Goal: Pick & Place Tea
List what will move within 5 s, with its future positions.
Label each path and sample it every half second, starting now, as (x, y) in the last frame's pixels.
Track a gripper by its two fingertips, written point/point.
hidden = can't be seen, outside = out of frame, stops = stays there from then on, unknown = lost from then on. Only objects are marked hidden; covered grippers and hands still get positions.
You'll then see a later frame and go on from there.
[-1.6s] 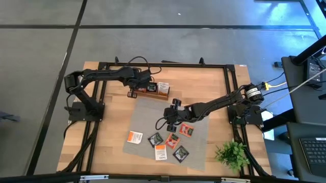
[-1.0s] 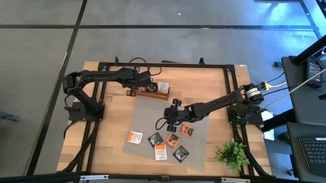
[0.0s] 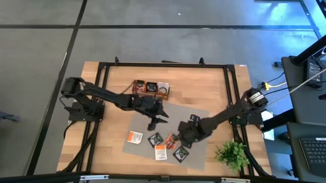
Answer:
red tea packet: hidden hidden (186, 130) (186, 130) (187, 130) (190, 130) (190, 130) (190, 130) (188, 128) (187, 126) (172, 121)
robot's left gripper: (169, 118)/(167, 122) (179, 127)/(177, 131) (183, 131)/(182, 134) (184, 131)/(184, 131) (183, 129)/(183, 129) (183, 131)/(183, 131) (183, 131)/(183, 131) (183, 131)/(183, 131) (183, 131)/(183, 131) (177, 125)/(177, 125) (160, 116)/(160, 120)
robot's right gripper: (184, 134)/(186, 128) (190, 138)/(194, 133) (194, 134)/(199, 131) (190, 137)/(194, 135) (189, 135)/(193, 134) (192, 139)/(196, 138) (187, 137)/(192, 136) (187, 134)/(189, 134) (188, 135)/(189, 135) (192, 132)/(192, 132) (177, 122)/(177, 121)

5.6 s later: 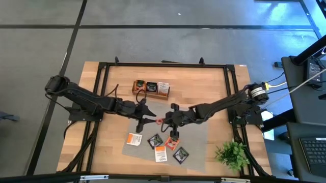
red tea packet: (161, 121) (159, 120) (159, 120) (154, 114) (148, 108) (148, 107) (151, 108) (152, 108) (154, 110) (155, 114) (153, 117)
robot's left gripper: (156, 116)/(156, 121) (156, 118)/(156, 121) (156, 119)/(156, 120) (150, 112)/(150, 113) (143, 107)/(143, 107) (148, 108)/(148, 108) (150, 108)/(150, 109) (150, 108)/(150, 110) (151, 108)/(151, 114) (147, 112)/(147, 118) (147, 112)/(147, 118)
robot's right gripper: (163, 123)/(163, 122) (161, 122)/(161, 121) (161, 123)/(161, 122) (172, 121)/(173, 115) (159, 111)/(160, 105) (154, 112)/(154, 105) (154, 112)/(154, 108) (154, 110)/(154, 110) (155, 111)/(155, 111) (161, 116)/(161, 116) (156, 120)/(156, 119)

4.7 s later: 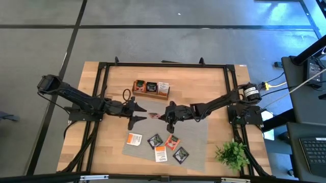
red tea packet: (155, 115) (152, 118) (150, 119) (150, 118) (143, 95) (138, 88) stops
robot's left gripper: (147, 112)/(147, 118) (147, 113)/(147, 118) (146, 117)/(146, 118) (146, 117)/(146, 117) (142, 97)/(142, 97) (137, 88)/(137, 88) (139, 89)/(139, 89) (136, 87)/(136, 87) (136, 86)/(136, 87) (137, 84)/(137, 86) (143, 106)/(143, 107)
robot's right gripper: (159, 118)/(159, 118) (153, 121)/(153, 121) (153, 121)/(153, 121) (154, 123)/(155, 120) (162, 120)/(162, 115) (162, 120)/(163, 115) stops

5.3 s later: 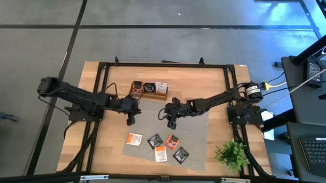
red tea packet: (138, 87) (138, 87) (138, 87) (138, 87) (138, 87) (138, 87) (138, 87) (138, 87) (139, 88) (143, 89) (148, 92)
wooden tea organizer box: (149, 91) (149, 91) (149, 91) (149, 91) (149, 91) (149, 91) (149, 91) (149, 91) (150, 92) (154, 93) (160, 95)
robot's left gripper: (141, 111)/(141, 113) (140, 118)/(141, 119) (139, 125)/(139, 126) (137, 126)/(138, 128) (137, 126)/(138, 127) (139, 122)/(139, 123) stops
robot's right gripper: (163, 117)/(164, 113) (172, 121)/(173, 117) (173, 119)/(175, 115) (173, 120)/(174, 116) (169, 120)/(169, 116) (159, 102)/(160, 97) (159, 98)/(160, 94) (159, 97)/(159, 93) (155, 99)/(156, 95) (162, 99)/(162, 98) (173, 103)/(173, 102)

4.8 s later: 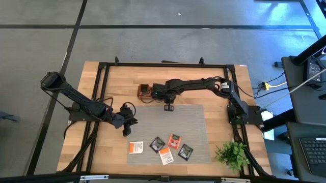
red tea packet: (145, 90) (150, 94) stops
wooden tea organizer box: (156, 94) (162, 96) stops
robot's left gripper: (138, 121)/(138, 123) (137, 122)/(138, 124) (137, 122)/(138, 124) (141, 118)/(141, 119) (149, 101)/(149, 103) (154, 97)/(154, 99) (152, 97)/(152, 99) (152, 94)/(152, 96) stops
robot's right gripper: (168, 101)/(168, 100) (176, 104)/(176, 103) (175, 104)/(175, 101) (172, 101)/(172, 97) (175, 113)/(175, 110) stops

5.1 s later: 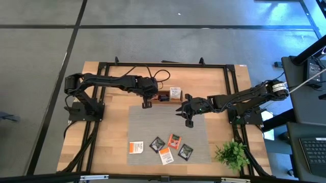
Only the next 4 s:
robot's left gripper: (152, 96)/(152, 96) (151, 96)/(151, 96) (151, 94)/(151, 94) (150, 87)/(151, 89) (148, 96)/(148, 99) (145, 101)/(146, 104) (145, 102)/(145, 105) (148, 118)/(147, 121) (161, 132)/(160, 135)
robot's right gripper: (176, 115)/(176, 111) (176, 115)/(176, 111) (176, 115)/(176, 111) (176, 115)/(177, 111) (168, 111)/(168, 107) (163, 105)/(163, 102) (164, 90)/(165, 87) (170, 120)/(170, 117) (176, 136)/(176, 133)

